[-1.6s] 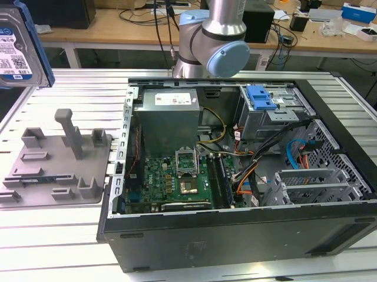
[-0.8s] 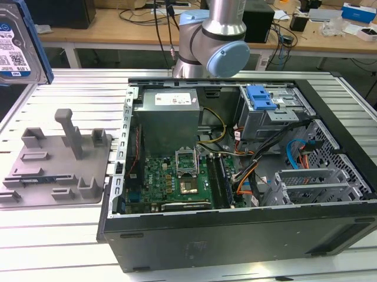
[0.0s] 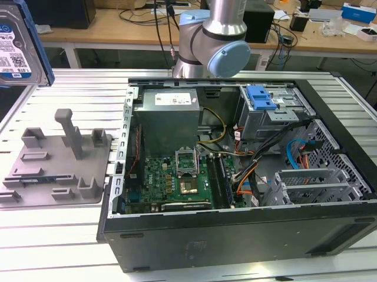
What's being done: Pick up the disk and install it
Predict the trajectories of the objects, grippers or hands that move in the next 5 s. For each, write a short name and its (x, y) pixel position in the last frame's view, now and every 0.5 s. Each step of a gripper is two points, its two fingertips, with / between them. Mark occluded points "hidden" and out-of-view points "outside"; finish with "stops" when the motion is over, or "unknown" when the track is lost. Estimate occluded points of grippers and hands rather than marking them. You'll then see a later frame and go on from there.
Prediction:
hard disk in blue caddy: (5, 45) (11, 47) (18, 48) (24, 50) (29, 52) (33, 56) (41, 60) (53, 65) (66, 69) (81, 72) (101, 75)
gripper: outside outside outside (2, 27)/outside (6, 29)/outside (10, 33)/(2, 40) (19, 37)/(11, 44) (27, 40)/(20, 48) (44, 44)/(38, 53) (61, 47)/(56, 56) (79, 50)/(74, 59)

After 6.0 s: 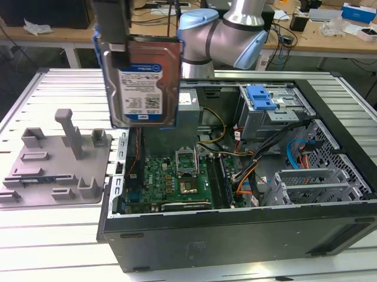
hard disk in blue caddy: (141, 83) (163, 87) (185, 91) (205, 95) (225, 99) (241, 102) (242, 102) (244, 102) (245, 102) stops
gripper: (120, 57)/(118, 67) (139, 61)/(138, 71) (163, 65)/(164, 75) (186, 69)/(188, 80) (206, 73)/(209, 84) (224, 76)/(229, 87) (227, 76)/(232, 87) stops

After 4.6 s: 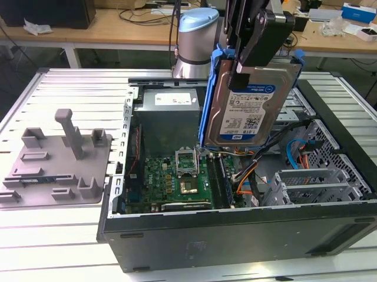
hard disk in blue caddy: (247, 103) (248, 103) (249, 102) (250, 104) (252, 106) (254, 107) (259, 109) (269, 114) (293, 121) (305, 124) (318, 126)
gripper: (229, 76)/(233, 87) (229, 76)/(234, 87) (229, 76)/(234, 88) (230, 79)/(235, 91) (232, 79)/(237, 92) (233, 80)/(238, 93) (239, 83)/(244, 96) (250, 87)/(257, 101) (260, 90)/(268, 104) (272, 94)/(280, 108) (282, 96)/(291, 111)

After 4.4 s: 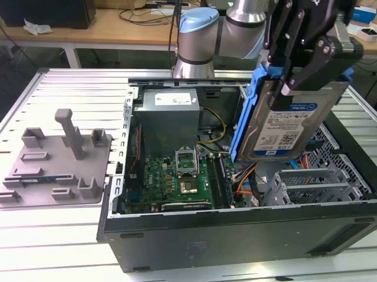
hard disk in blue caddy: (302, 123) (315, 126) (326, 127) (333, 128) (336, 128) (336, 129) (345, 129) (351, 129) stops
gripper: (269, 93)/(277, 107) (280, 96)/(289, 110) (291, 98)/(300, 113) (303, 100)/(314, 115) (313, 101)/(324, 116) (321, 102)/(332, 117) (329, 102)/(341, 117) (338, 102)/(350, 117) stops

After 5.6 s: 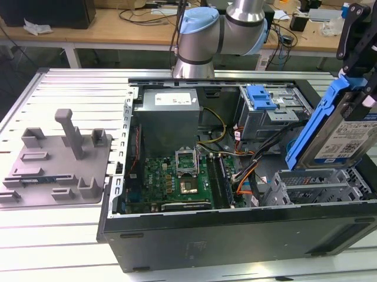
hard disk in blue caddy: (353, 128) (352, 128) (351, 129) (350, 131) (350, 132) (349, 133) (348, 135) (347, 136) (346, 137) (345, 140) (345, 141)
gripper: (338, 101)/(351, 116) (337, 101)/(349, 116) (337, 103)/(349, 117) (336, 105)/(347, 120) (335, 107)/(346, 121) (334, 108)/(345, 122) (333, 109)/(345, 124) (332, 111)/(343, 125) (331, 113)/(342, 128) (330, 115)/(341, 130) (330, 117)/(341, 132)

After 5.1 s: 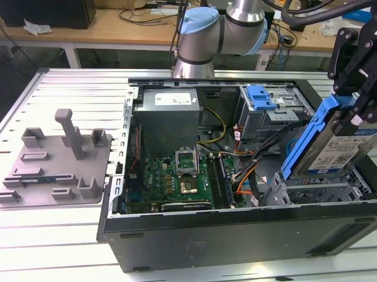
hard disk in blue caddy: (345, 142) (343, 144) (341, 146) (340, 149) (338, 152) (336, 155) (333, 158) (331, 161) (329, 164) (316, 179) (301, 198)
gripper: (330, 117)/(341, 132) (329, 119)/(340, 134) (328, 122)/(338, 136) (326, 125)/(336, 139) (324, 127)/(335, 142) (322, 131)/(332, 146) (321, 134)/(330, 149) (318, 138)/(327, 153) (316, 141)/(325, 156) (315, 142)/(325, 158) (314, 139)/(327, 161)

